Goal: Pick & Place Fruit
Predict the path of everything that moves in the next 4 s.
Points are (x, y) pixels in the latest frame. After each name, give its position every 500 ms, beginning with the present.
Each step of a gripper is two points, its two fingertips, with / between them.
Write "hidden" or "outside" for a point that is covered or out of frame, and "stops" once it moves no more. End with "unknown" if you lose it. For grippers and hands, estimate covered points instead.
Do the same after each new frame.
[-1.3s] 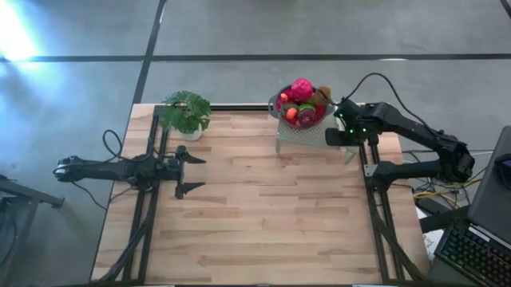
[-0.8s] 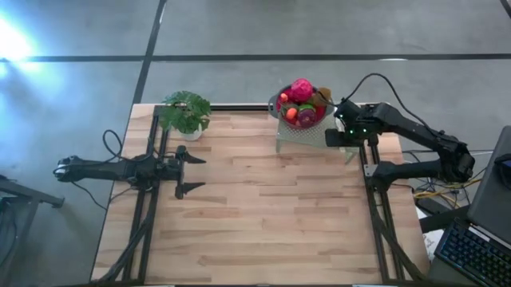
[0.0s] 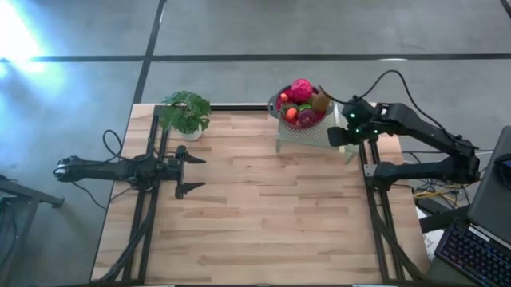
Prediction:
robot's right gripper: (335, 142)/(339, 142) (336, 139)/(337, 138) (321, 158)/(321, 158) (316, 181)/(316, 181) (330, 178)/(330, 178) (327, 174)/(327, 174) stops

